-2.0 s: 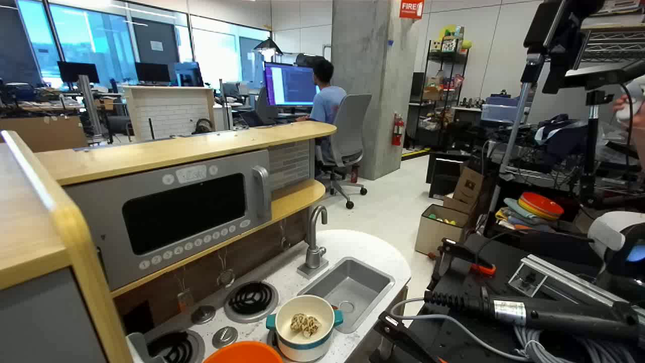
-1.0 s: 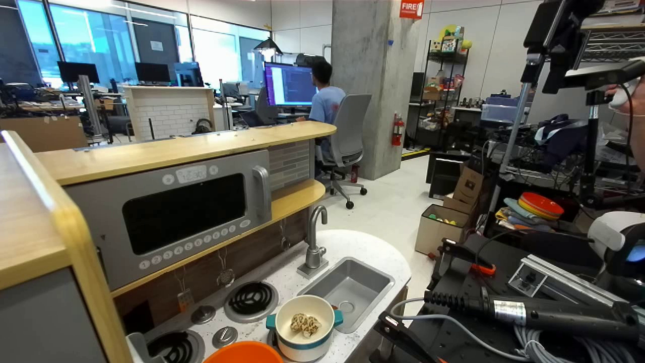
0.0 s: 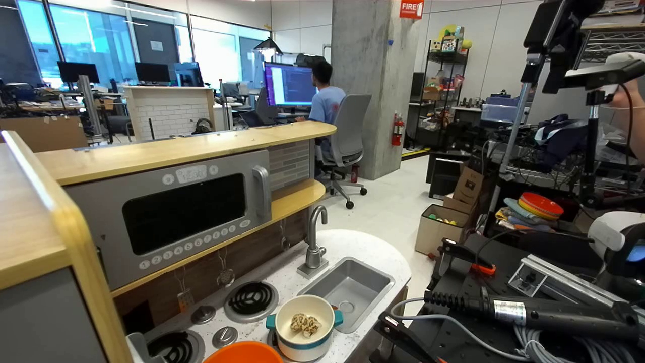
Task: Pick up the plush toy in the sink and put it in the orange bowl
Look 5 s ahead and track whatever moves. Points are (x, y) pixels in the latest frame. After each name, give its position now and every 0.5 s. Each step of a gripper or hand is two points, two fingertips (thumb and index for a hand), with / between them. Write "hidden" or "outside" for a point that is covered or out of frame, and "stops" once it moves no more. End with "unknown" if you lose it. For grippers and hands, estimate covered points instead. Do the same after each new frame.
human hand: (615, 85)/(605, 91) (605, 86)/(595, 94) (586, 97)/(570, 107) (550, 126)/(536, 135) (514, 151)/(501, 160) (487, 175)/(476, 182) (464, 197)/(454, 204) (449, 210)/(439, 217) (444, 218)/(434, 224) (444, 226)/(434, 232) (443, 227)/(433, 233)
gripper: (550, 94)/(530, 83) (550, 94)/(530, 83) (543, 100)/(523, 91) (512, 127)/(491, 124) (469, 162)/(449, 168) (434, 203)/(417, 216) (403, 234)/(388, 252) (377, 265)/(364, 286) (354, 280)/(345, 304) (352, 282)/(348, 306) (353, 298)/(351, 322)

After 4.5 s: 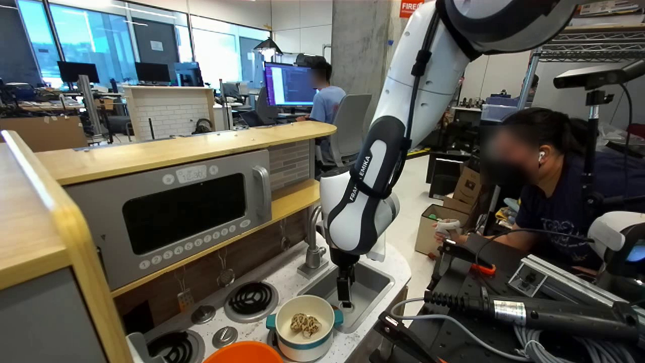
human hand: (444, 227)/(434, 233) (442, 227)/(433, 233) (440, 228)/(431, 233) (440, 233)/(431, 239) (440, 229)/(431, 235) (453, 221)/(443, 227) (463, 214)/(451, 220) (463, 213)/(451, 219) (456, 217)/(444, 224) (447, 223)/(438, 229) (448, 222)/(439, 228)
gripper: (352, 283)/(349, 307) (352, 298)/(350, 322) (333, 292)/(330, 315) (334, 299)/(332, 323) (332, 301)/(332, 317) (330, 306)/(330, 308) (345, 304)/(345, 304) (352, 293)/(352, 299) (354, 288)/(353, 305) (343, 292)/(347, 315) (337, 296)/(351, 318)

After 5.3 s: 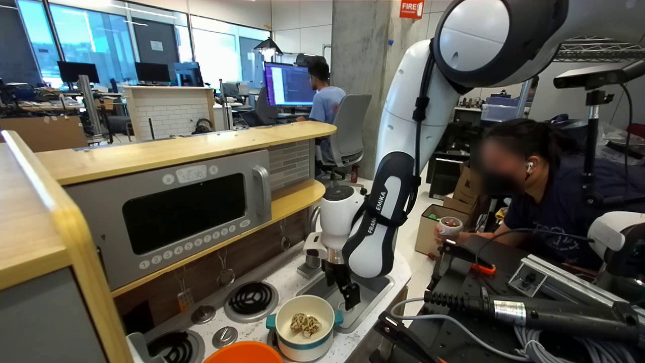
blue and brown plush toy: (331, 312) (331, 312) (331, 311) (331, 309) (337, 289) (355, 260) (367, 248) (348, 260) (311, 282) (280, 310) (265, 344)
human hand: (445, 226)/(436, 231) (442, 233)/(433, 238) (444, 227)/(434, 233) (459, 211)/(449, 217) (488, 184)/(477, 188) (513, 157)/(500, 160) outside outside outside (429, 178)/(418, 181) outside
gripper: (332, 286)/(349, 308) (330, 296)/(349, 318) (331, 308)/(343, 322) (335, 309)/(336, 310) (343, 288)/(344, 289) (364, 255)/(364, 256) (381, 246)/(382, 247) (360, 258)/(360, 259) (319, 278)/(320, 280) (304, 300)/(304, 302) (289, 333)/(289, 335)

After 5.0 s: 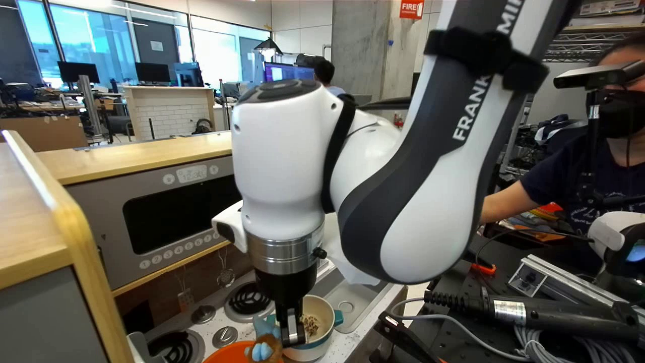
blue and brown plush toy: (265, 344) (258, 352) (255, 359) hidden hidden hidden (242, 361) stops
human hand: outside outside (394, 205)/(384, 213) (393, 207)/(380, 213) (419, 193)/(406, 198) (466, 166)/(452, 168) (516, 136)/(502, 135) (544, 121)/(529, 119) (563, 111)/(548, 110) (584, 123)/(569, 125) (606, 137)/(591, 142)
gripper: (289, 333)/(289, 335) (283, 339)/(283, 341) (289, 338)/(289, 340) (292, 334)/(292, 336) (287, 331)/(286, 358) (301, 308)/(299, 357) (357, 268)/(355, 304) (408, 225)/(404, 249) (450, 178)/(444, 192) (462, 170)/(456, 183) (462, 171)/(456, 183)

